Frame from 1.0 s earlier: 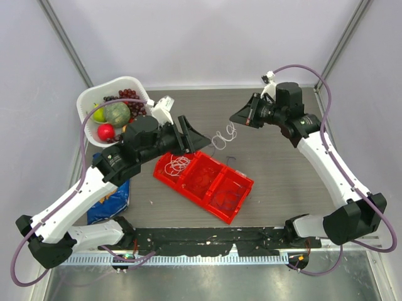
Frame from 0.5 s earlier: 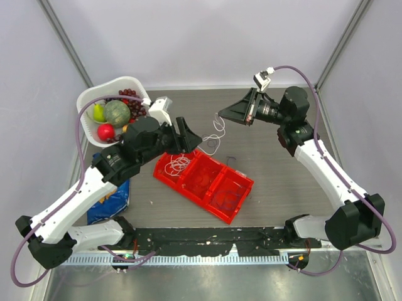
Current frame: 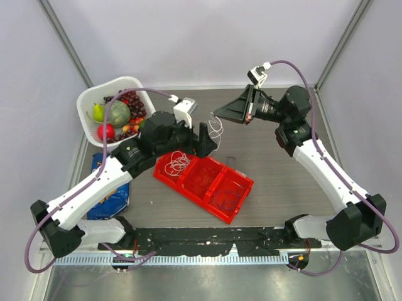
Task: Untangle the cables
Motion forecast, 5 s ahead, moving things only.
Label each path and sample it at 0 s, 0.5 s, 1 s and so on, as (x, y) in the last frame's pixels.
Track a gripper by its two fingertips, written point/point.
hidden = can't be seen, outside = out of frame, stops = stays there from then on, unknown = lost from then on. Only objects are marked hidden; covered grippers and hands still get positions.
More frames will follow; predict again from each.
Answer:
white cable: (215, 131) (200, 136) (187, 144) (177, 153) (180, 167) (177, 168) stops
robot's left gripper: (199, 137)/(216, 145) (204, 137)/(204, 137) (180, 134)/(181, 134) (180, 137)/(180, 137) (184, 160)/(184, 160) (179, 163)/(184, 163) (171, 157)/(186, 156) (172, 158)/(190, 154) (166, 162)/(184, 158) (166, 163)/(184, 159) (167, 154)/(186, 151)
robot's right gripper: (215, 113)/(215, 113) (211, 117)/(211, 117) (217, 123)/(225, 126) (222, 128)/(229, 131) (224, 131)/(231, 134) (224, 134)/(231, 137) (223, 134)/(231, 137) (217, 142)/(224, 144) (210, 145)/(214, 145) (212, 146)/(215, 146) (218, 133)/(218, 133)

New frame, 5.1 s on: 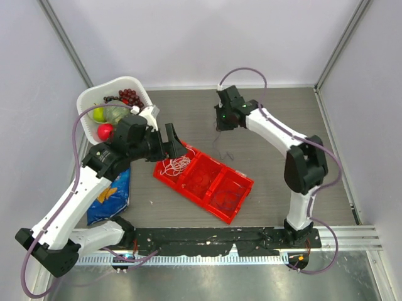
thin purple cable: (219, 144) (225, 124) (206, 138) (206, 135) (205, 136) (202, 150) (204, 164) (215, 198) (224, 195) (226, 194) (228, 196)
robot's left gripper: (167, 153)/(187, 150) (189, 132)/(204, 130) (212, 133)/(223, 132) (213, 140)/(214, 140) (211, 141)/(211, 141) (206, 151)/(207, 151) (209, 164)/(210, 164) (220, 200)/(220, 200) (228, 193)/(228, 193) (232, 185)/(234, 185) (228, 178)/(236, 181)
robot's right gripper: (218, 130)/(218, 130) (223, 107)/(223, 107) (209, 121)/(209, 121) (208, 118)/(208, 118) (205, 111)/(205, 112) (207, 98)/(207, 99) (218, 113)/(219, 114) (241, 117)/(243, 118) (244, 118)/(246, 120) stops

